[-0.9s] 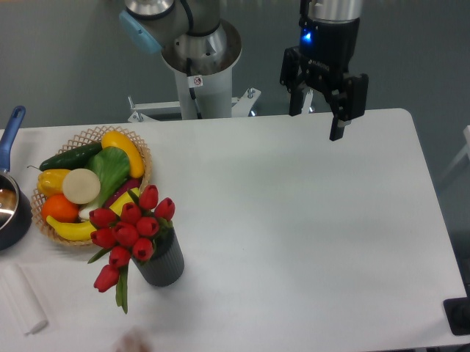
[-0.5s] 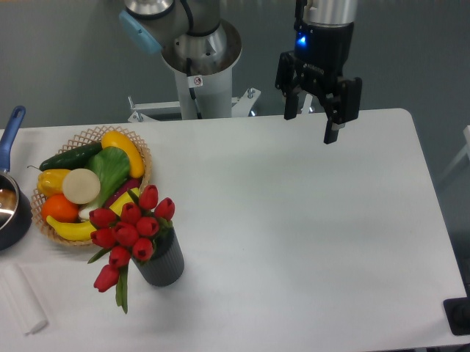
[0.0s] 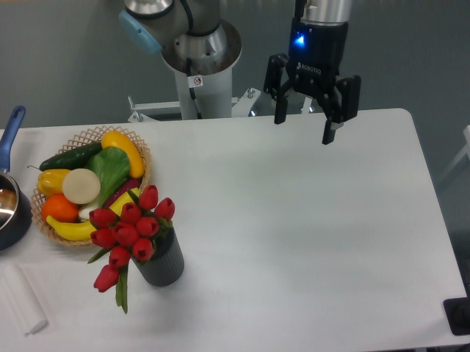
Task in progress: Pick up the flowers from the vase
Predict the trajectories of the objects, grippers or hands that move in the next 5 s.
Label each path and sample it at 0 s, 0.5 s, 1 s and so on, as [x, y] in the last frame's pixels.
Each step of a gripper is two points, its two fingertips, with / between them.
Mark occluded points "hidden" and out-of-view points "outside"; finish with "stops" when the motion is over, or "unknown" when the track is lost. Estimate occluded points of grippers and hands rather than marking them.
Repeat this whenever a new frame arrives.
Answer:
gripper: [324, 140]/[280, 121] [315, 151]/[262, 136] [306, 158]/[251, 145] [291, 172]/[237, 157] [266, 194]/[218, 173] [243, 202]/[197, 175] [226, 190]/[185, 163] [209, 204]/[171, 175] [192, 217]/[159, 186] [183, 234]/[151, 201] [175, 254]/[141, 221]

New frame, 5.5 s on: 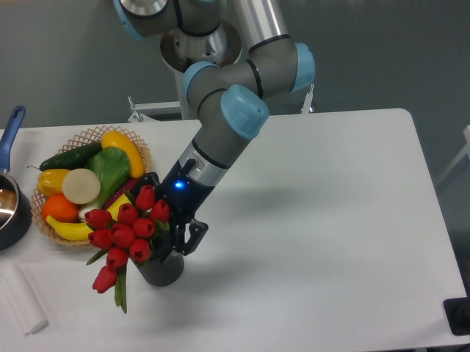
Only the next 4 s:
red tulip bouquet: [131, 240] [133, 240] [135, 240] [136, 238] [139, 225] [140, 209] [147, 197] [157, 189] [177, 169]
gripper: [162, 258]/[130, 224] [159, 254]/[128, 220] [151, 252]/[132, 230] [153, 250]/[137, 232] [151, 240]/[134, 221] [148, 229]/[129, 209] [155, 218]/[133, 198] [159, 213]/[136, 193] [180, 197]/[154, 176]

